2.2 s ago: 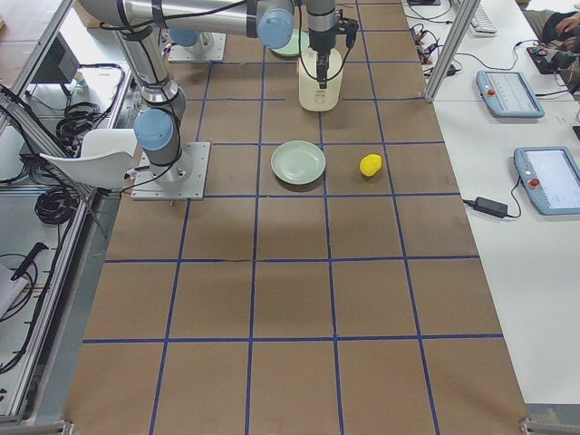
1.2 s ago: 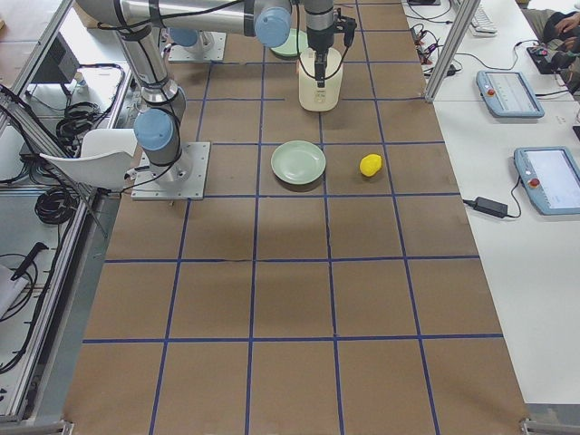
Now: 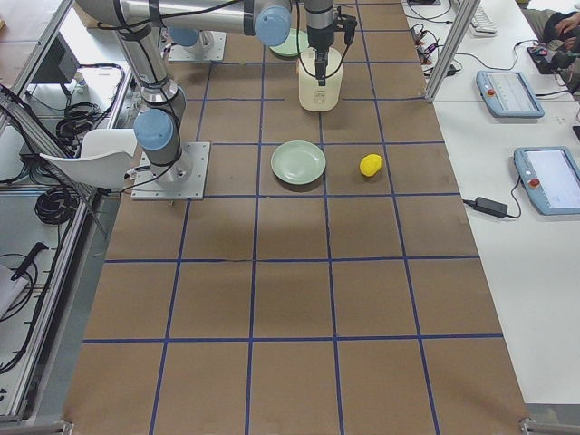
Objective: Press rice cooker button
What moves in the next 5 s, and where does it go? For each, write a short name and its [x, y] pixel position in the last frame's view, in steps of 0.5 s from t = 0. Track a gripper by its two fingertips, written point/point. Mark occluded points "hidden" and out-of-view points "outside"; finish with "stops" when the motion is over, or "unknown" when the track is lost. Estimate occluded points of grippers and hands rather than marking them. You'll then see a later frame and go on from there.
robot's right gripper: [325, 67]/[323, 85] [325, 67]/[324, 85] [326, 70]/[325, 84] [325, 73]/[324, 81] [325, 67]/[325, 67] [327, 66]/[327, 66] [331, 63]/[331, 63] [331, 64]/[331, 64] [327, 65]/[327, 65] [322, 68]/[322, 68] [321, 69]/[321, 69]

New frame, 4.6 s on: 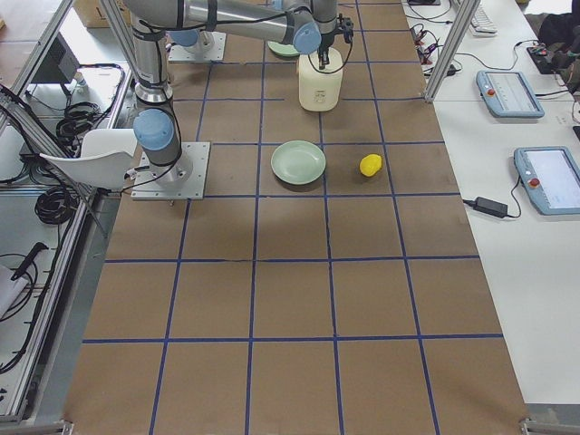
robot's right gripper: [322, 69]/[322, 69] [321, 69]/[321, 69] [321, 69]/[321, 69] [324, 69]/[324, 69] [323, 63]/[323, 63] [323, 55]/[323, 56] [333, 53]/[336, 64] [338, 53]/[340, 71] [339, 55]/[341, 73] [338, 58]/[339, 77] [331, 63]/[332, 81]

